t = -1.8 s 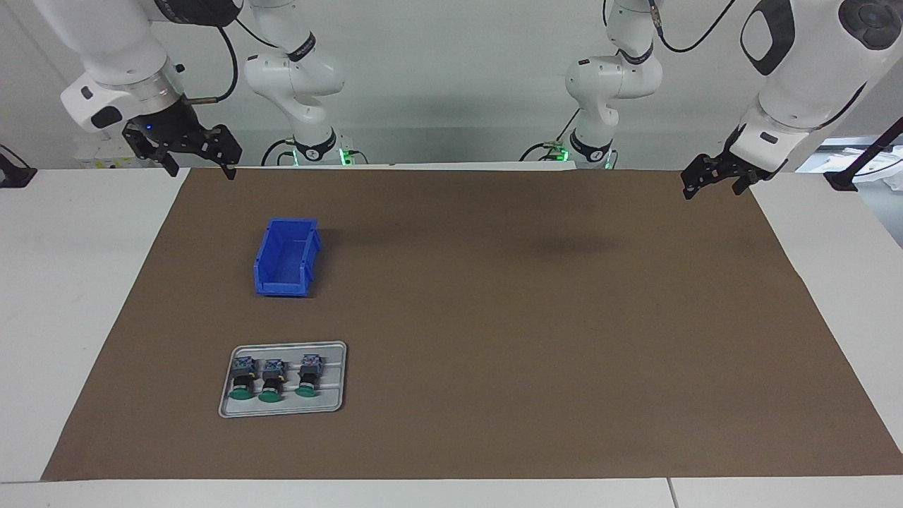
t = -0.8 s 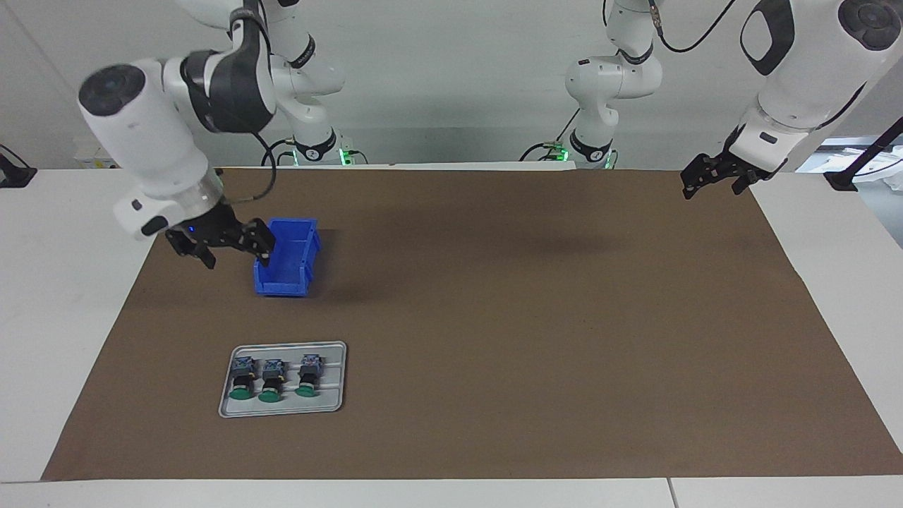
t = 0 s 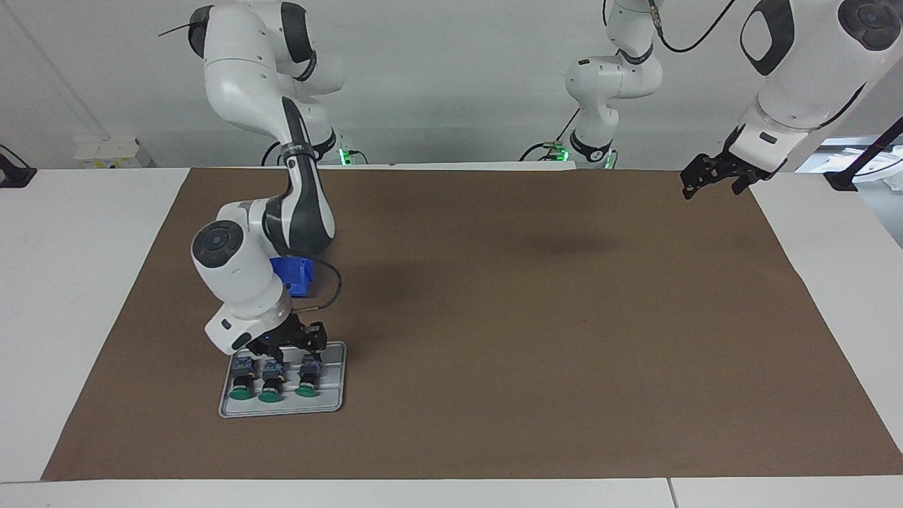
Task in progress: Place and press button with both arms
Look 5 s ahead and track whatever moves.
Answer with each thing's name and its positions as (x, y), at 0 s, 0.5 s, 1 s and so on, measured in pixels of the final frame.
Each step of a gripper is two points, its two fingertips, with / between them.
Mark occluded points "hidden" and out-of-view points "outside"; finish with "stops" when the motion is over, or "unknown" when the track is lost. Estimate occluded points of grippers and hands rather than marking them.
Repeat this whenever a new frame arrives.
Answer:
green-capped push button: (309, 375) (309, 375) (307, 370) (339, 326) (412, 280) (487, 256) (509, 272) stops
robot's left gripper: (690, 194)/(736, 189) (690, 194)/(736, 189) (690, 194)/(736, 189) (690, 194)/(736, 188) (691, 194)/(737, 188) (691, 194)/(737, 188) (691, 194)/(737, 188) (691, 194)/(737, 188) (692, 194)/(737, 188) (684, 199)/(726, 187) (651, 210)/(686, 190)
robot's right gripper: (281, 359)/(315, 356) (290, 370)/(322, 367) (298, 371)/(316, 369) (315, 325)/(335, 324) (427, 254)/(444, 260) (489, 248)/(499, 260) (514, 266)/(517, 279) (516, 259)/(522, 285) (454, 245)/(467, 280) (306, 228)/(338, 256) (193, 198)/(237, 212)

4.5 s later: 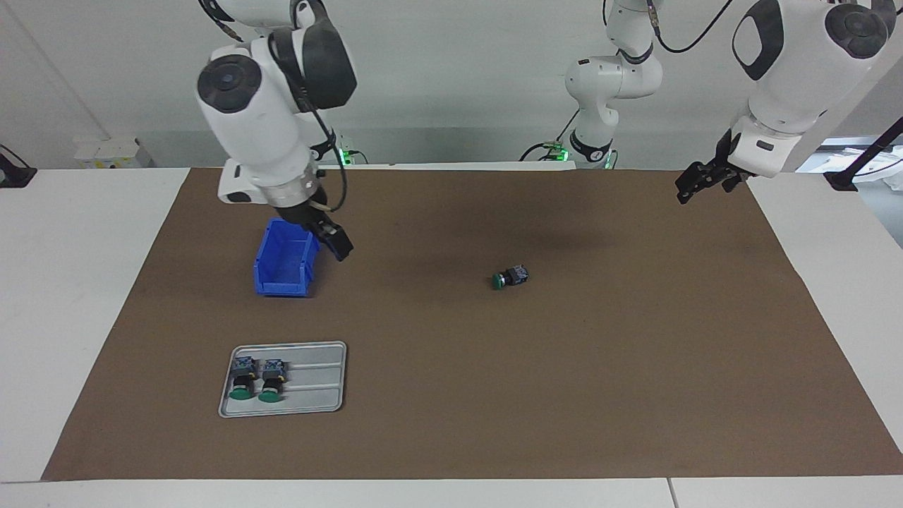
green-capped push button: (511, 277) (511, 277) (511, 277) (511, 277) (511, 277) (511, 277) (511, 277) (510, 277) (509, 277) (520, 278) (536, 280)
robot's left gripper: (685, 198)/(727, 187) (653, 209)/(688, 190) (613, 230)/(636, 201) (570, 262)/(576, 226) (534, 279)/(530, 244) (518, 284)/(509, 251) (509, 286)/(497, 255) (507, 287)/(497, 261) (503, 283)/(499, 271) (511, 286)/(506, 275) (527, 286)/(523, 275)
robot's right gripper: (312, 229)/(343, 257) (197, 200)/(241, 215) (177, 186)/(228, 192) stops

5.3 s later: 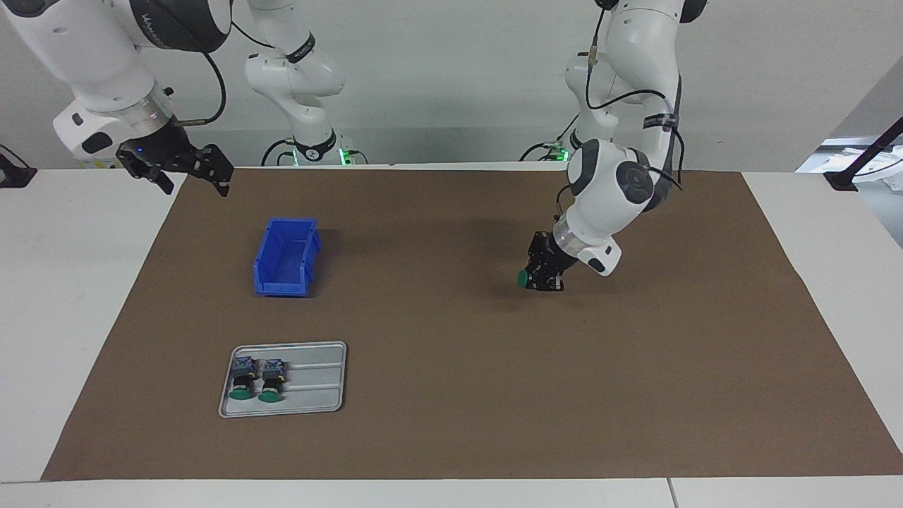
green-capped push button: (535, 281) (526, 273) (523, 268) (527, 268) (525, 265) (522, 259) (517, 259) (509, 262) stops
robot's left gripper: (529, 287)/(526, 274) (525, 283)/(523, 270) (520, 271)/(518, 258) (526, 273)/(523, 261) (524, 271)/(520, 259) (522, 262)/(518, 252) (517, 262)/(513, 251) (509, 265)/(504, 255) (509, 266)/(504, 256) (511, 268)/(506, 257) (520, 274)/(512, 258)

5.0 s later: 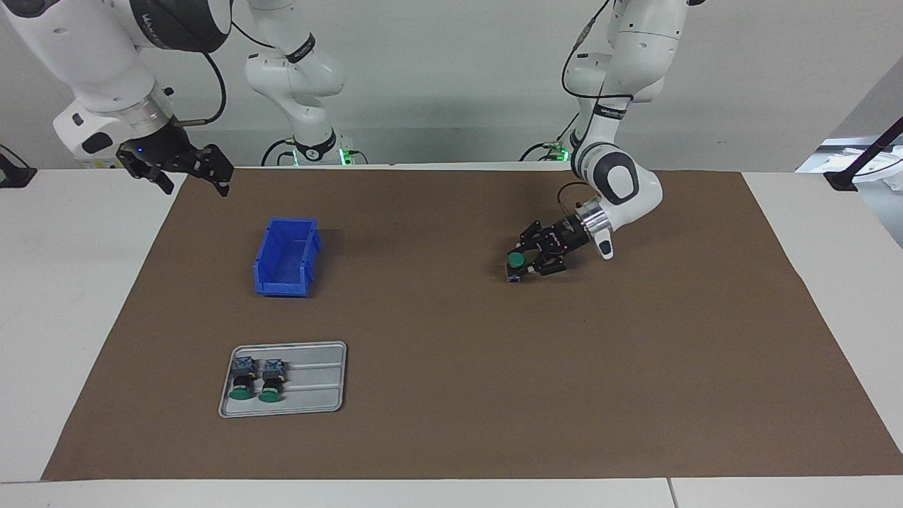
robot's left gripper: (520, 274)/(511, 258) (526, 277)/(511, 250) (529, 273)/(512, 246) (524, 266)/(509, 240) (525, 258)/(513, 232) (524, 248)/(519, 224) (526, 238)/(534, 217) (529, 232)/(549, 216) (531, 231)/(560, 220) (526, 232)/(560, 226) (518, 245)/(533, 243)

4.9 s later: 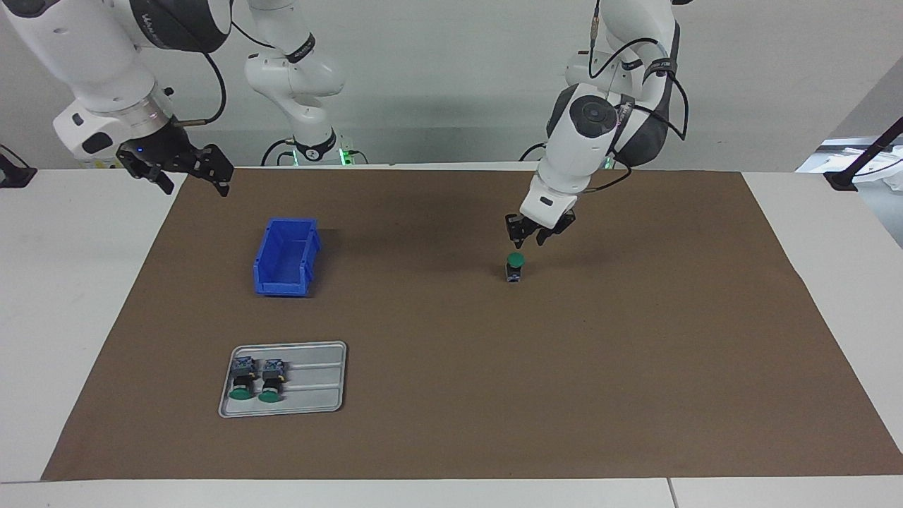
robot's left gripper: (518, 246)/(540, 242) (519, 242)/(521, 242) (517, 252)/(519, 251) (516, 257)/(518, 256) (516, 258)/(518, 258) (513, 258)/(517, 258) (519, 253)/(534, 250) (529, 247)/(563, 239) (588, 242)/(626, 232) (655, 220)/(695, 214) (686, 188)/(729, 183)
robot's right gripper: (172, 190)/(223, 192) (172, 190)/(223, 192) (172, 190)/(223, 192) (172, 190)/(223, 192) (172, 190)/(223, 192) (172, 190)/(223, 192) (172, 190)/(223, 192) (172, 190)/(223, 192) (176, 185)/(227, 188) (207, 189)/(259, 188) (347, 206)/(397, 206)

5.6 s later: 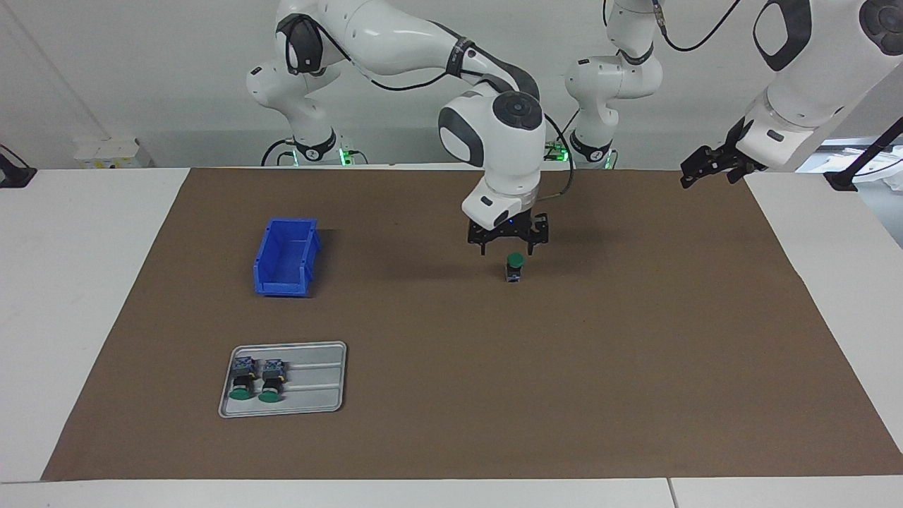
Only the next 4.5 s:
green-capped push button: (515, 267) (515, 267) (515, 267) (501, 266) (456, 260) (346, 234) (291, 228) (280, 239) (280, 247) (285, 254)
robot's left gripper: (687, 183)/(731, 177) (699, 191)/(744, 183) (706, 191)/(752, 183) stops
robot's right gripper: (485, 253)/(528, 253) (498, 264)/(536, 262) (498, 265)/(527, 263) (504, 265)/(520, 263) (447, 259)/(466, 258) (332, 226)/(351, 225) (281, 225)/(300, 224) (265, 236)/(283, 235) (271, 246)/(288, 244) (276, 251)/(293, 250)

